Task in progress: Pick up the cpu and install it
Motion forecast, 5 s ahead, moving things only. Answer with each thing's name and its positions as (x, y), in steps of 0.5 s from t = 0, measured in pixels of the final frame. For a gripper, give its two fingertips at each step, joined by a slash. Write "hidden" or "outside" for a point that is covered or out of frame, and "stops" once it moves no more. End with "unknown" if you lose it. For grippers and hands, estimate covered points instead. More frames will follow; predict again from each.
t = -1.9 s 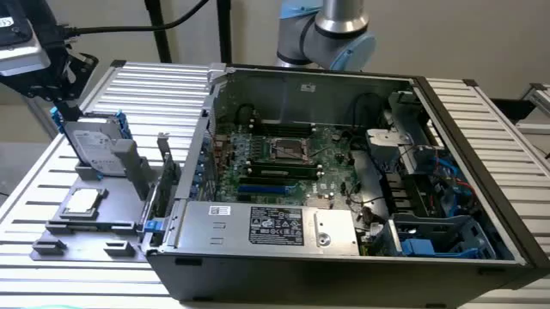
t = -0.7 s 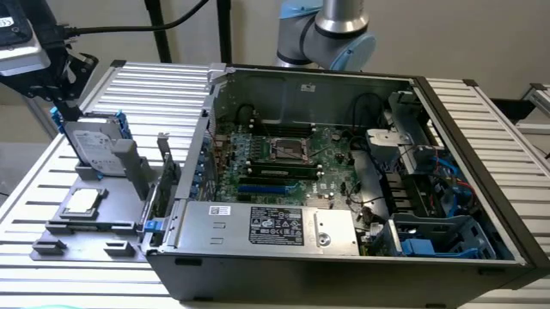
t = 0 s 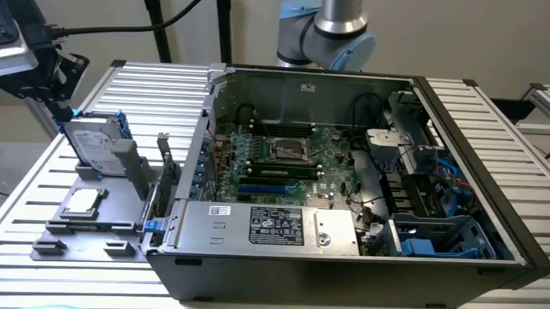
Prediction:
gripper: (64, 120)/(63, 120) (49, 122)/(49, 122) (38, 127)/(37, 127) (39, 129)/(35, 129) (46, 129)/(27, 129) (55, 133)/(23, 133) (55, 142)/(23, 142) (61, 147)/(26, 147) (69, 151)/(23, 150) (72, 155)/(25, 154) (75, 159)/(29, 159)

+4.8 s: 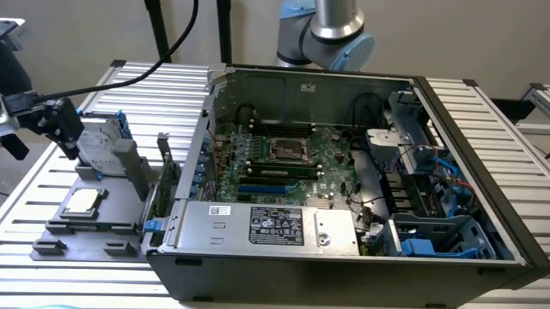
gripper: (74, 157)/(28, 157) (77, 161)/(31, 161) (79, 165)/(34, 165) (82, 169)/(38, 168) (84, 172)/(41, 172) (86, 176)/(44, 176) (88, 180)/(46, 179) (90, 183)/(49, 183) (92, 187)/(51, 187) (94, 191)/(54, 190) (96, 194)/(57, 193)

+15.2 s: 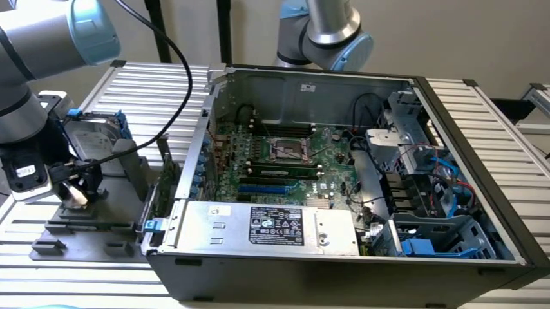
silver CPU chip: (77, 197) (72, 192) (67, 186) (61, 179) (57, 171) (53, 162) (49, 152) (51, 142) (58, 131) (70, 123) (81, 118)
gripper: (93, 199)/(68, 198) (90, 196)/(66, 194) (85, 189)/(59, 187) (80, 181)/(53, 179) (76, 172)/(48, 170) (73, 163)/(44, 161) (72, 154)/(41, 151) (75, 143)/(44, 141) (84, 133)/(51, 130) (94, 124)/(61, 121) (110, 121)/(76, 118)

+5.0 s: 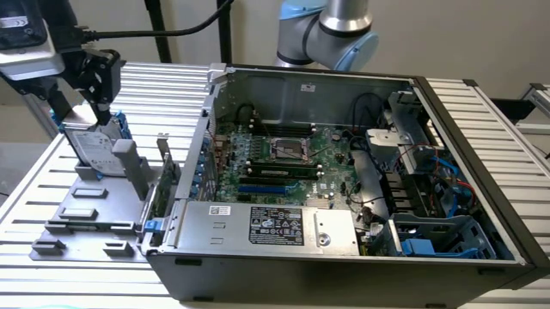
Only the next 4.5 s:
silver CPU chip: (81, 118) (101, 115) (119, 113) (135, 112) (151, 110) (168, 109) (180, 107) (198, 105) (212, 101) (223, 96)
gripper: (110, 121)/(76, 118) (126, 120)/(93, 117) (142, 118)/(109, 115) (158, 116)/(124, 113) (174, 114)/(140, 111) (189, 112)/(156, 109) (204, 111)/(171, 108) (219, 109)/(186, 106) (231, 105)/(199, 102) (240, 100)/(209, 97)

